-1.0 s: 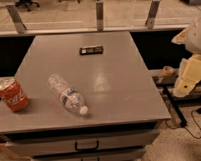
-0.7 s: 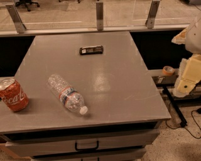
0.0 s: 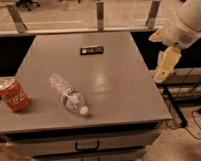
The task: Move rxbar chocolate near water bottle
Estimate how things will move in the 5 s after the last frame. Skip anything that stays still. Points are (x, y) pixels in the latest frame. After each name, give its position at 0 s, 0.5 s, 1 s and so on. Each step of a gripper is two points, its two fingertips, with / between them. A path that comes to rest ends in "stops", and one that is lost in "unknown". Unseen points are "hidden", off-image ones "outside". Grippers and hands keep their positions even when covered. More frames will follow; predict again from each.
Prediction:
black rxbar chocolate bar: (91, 50) (91, 50) (91, 50) (91, 50) (91, 50) (91, 50) (91, 50) (91, 51) (92, 48) (95, 46) (103, 41)
robot gripper: (157, 81)/(150, 39) (144, 76)/(140, 38) (131, 71)/(130, 38) (118, 66)/(121, 37) (106, 60)/(111, 35) (99, 58)/(105, 36) (93, 57)/(98, 39) (92, 54)/(96, 40) (92, 50)/(94, 43) (95, 48)/(97, 41) (104, 43)/(106, 34)

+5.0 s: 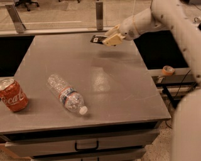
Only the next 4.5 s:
black rxbar chocolate bar: (103, 41) (106, 40) (107, 43) (103, 56) (97, 72) (92, 82) (92, 89) (92, 93) stops
clear plastic water bottle: (67, 94) (67, 94) (67, 94) (67, 94) (67, 94) (67, 94) (59, 99) (50, 105) (46, 108) (51, 107)
robot gripper: (104, 43)/(106, 34) (107, 42)/(109, 33) (107, 46)/(109, 36) (103, 58)/(106, 49) (96, 75)/(100, 66) (92, 85)/(95, 76) (91, 91)/(98, 74) (95, 91)/(109, 63) (108, 79)/(131, 43) (127, 70)/(165, 26)

